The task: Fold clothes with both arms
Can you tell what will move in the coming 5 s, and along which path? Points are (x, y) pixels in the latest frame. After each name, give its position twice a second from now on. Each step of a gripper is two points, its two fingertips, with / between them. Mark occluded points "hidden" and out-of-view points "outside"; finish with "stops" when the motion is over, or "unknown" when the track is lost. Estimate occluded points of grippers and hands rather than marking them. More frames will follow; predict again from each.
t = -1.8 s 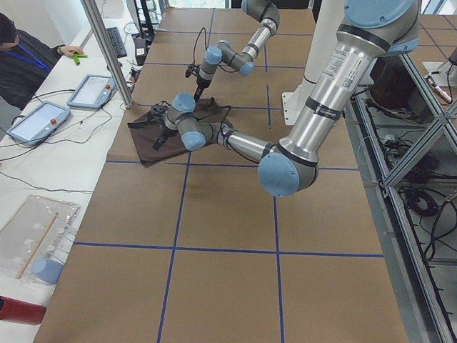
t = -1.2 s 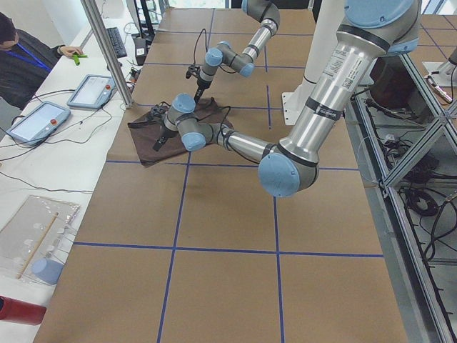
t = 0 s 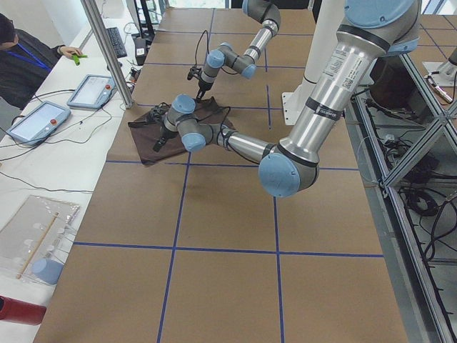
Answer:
dark brown shirt: (180, 131) (188, 123) (198, 115) (216, 103) (219, 102) stops
robot's right gripper: (198, 102)/(198, 101) (198, 100)/(198, 100) (219, 88)/(219, 88) (243, 84)/(243, 83) (246, 83)/(246, 83) (251, 82)/(250, 76) (262, 87)/(259, 77) (262, 90)/(260, 85) (259, 88)/(258, 86) stops

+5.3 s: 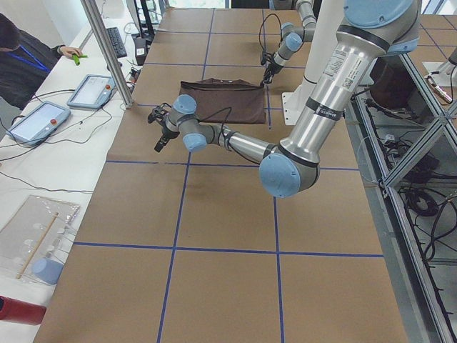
robot's left gripper: (158, 151)/(168, 138) (158, 151)/(168, 139) (158, 151)/(168, 139) (158, 151)/(168, 138) (158, 151)/(168, 138) (158, 151)/(168, 138) (158, 151)/(168, 138) (158, 151)/(168, 138) (159, 147)/(169, 134) (185, 131)/(192, 116) (235, 124)/(236, 108)
robot's right gripper: (261, 86)/(261, 85) (262, 85)/(262, 85) (261, 84)/(260, 76) (260, 88)/(257, 77) (260, 90)/(257, 79) (260, 89)/(256, 77) (256, 86)/(253, 74) (253, 81)/(250, 69) (243, 77)/(241, 65) (238, 74)/(237, 65) (241, 67)/(244, 62)

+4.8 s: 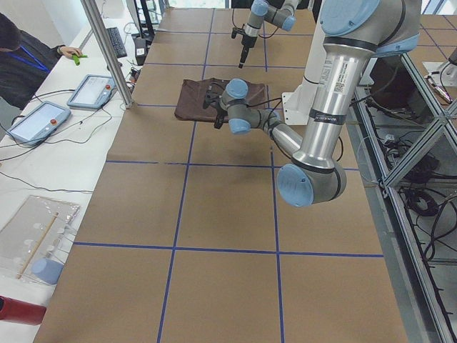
robot's left gripper: (216, 126)/(220, 110) (253, 123)/(252, 107) (263, 122)/(262, 115) (265, 123)/(263, 116) (265, 124)/(263, 116) (265, 123)/(263, 116) (264, 120)/(263, 116) (263, 119)/(263, 118) (263, 118)/(263, 117) (263, 115)/(263, 114) (263, 114)/(263, 113)
robot's right gripper: (240, 68)/(241, 62) (241, 67)/(245, 64) (241, 67)/(245, 64) (241, 67)/(245, 64) (241, 67)/(245, 64) (241, 68)/(245, 64) (242, 68)/(246, 64) (242, 69)/(246, 65) (249, 76)/(254, 72) (258, 86)/(264, 82) (260, 89)/(266, 85)

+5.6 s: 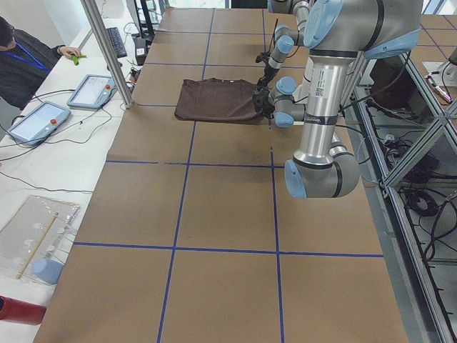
dark brown shirt: (222, 101) (222, 101) (222, 101) (221, 101) (221, 100) (221, 100) (231, 102) (240, 103) (241, 104) (238, 105) (237, 106)
robot's left gripper: (263, 114)/(263, 113) (263, 114)/(263, 113) (263, 113)/(263, 113) (263, 113)/(263, 112) (263, 112)/(263, 112) (264, 109)/(263, 108) (273, 87)/(272, 86) (275, 86)/(275, 85) (257, 92)/(257, 91) (240, 98)/(240, 97) (228, 109)/(228, 108)
robot's right gripper: (258, 90)/(264, 87) (258, 91)/(263, 87) (258, 92)/(263, 88) (256, 93)/(262, 89) (256, 91)/(259, 89) (257, 89)/(258, 88) (267, 71)/(268, 71) (271, 67)/(272, 67) (252, 71)/(253, 71) (236, 80)/(237, 80) (228, 88)/(229, 88)

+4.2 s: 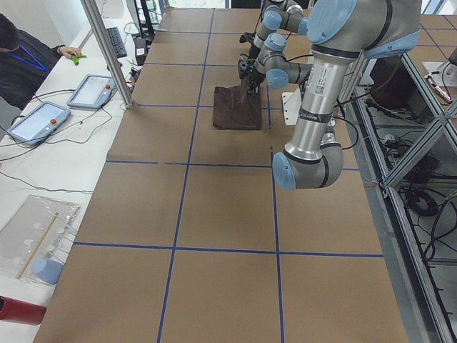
robot's left gripper: (248, 94)/(247, 93) (233, 104)/(232, 104) (226, 112)/(226, 111) (226, 115)/(226, 114) (226, 115)/(225, 114) (225, 115)/(225, 113) (221, 117)/(222, 105) stops
robot's right gripper: (244, 76)/(244, 75) (232, 83)/(232, 83) (226, 90)/(227, 90) (225, 91)/(225, 90) (224, 91)/(224, 90) (223, 91)/(224, 89) (225, 92)/(231, 85) (232, 98)/(235, 89) (222, 95)/(225, 85) (212, 85)/(212, 74) (206, 78)/(207, 68)

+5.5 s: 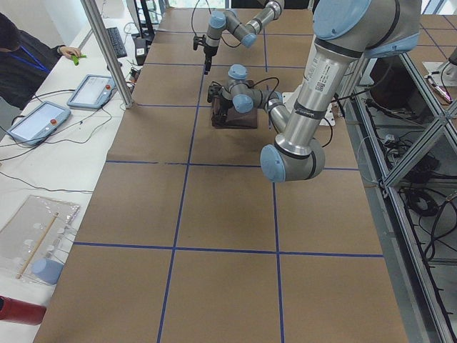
robot's left gripper: (220, 124)/(221, 112) (221, 124)/(222, 112) (223, 124)/(225, 112) (222, 125)/(223, 113) (213, 130)/(214, 118) (203, 133)/(205, 120) (201, 128)/(203, 115) (204, 122)/(209, 109) (203, 140)/(211, 127) (197, 181)/(206, 164) (216, 225)/(224, 202)
robot's right gripper: (206, 75)/(206, 65) (206, 75)/(206, 65) (206, 75)/(206, 65) (206, 75)/(206, 65) (206, 75)/(206, 65) (205, 74)/(206, 65) (206, 74)/(206, 65) (207, 63)/(207, 54) (216, 35)/(214, 27) (230, 23)/(229, 16) (239, 13)/(239, 7)

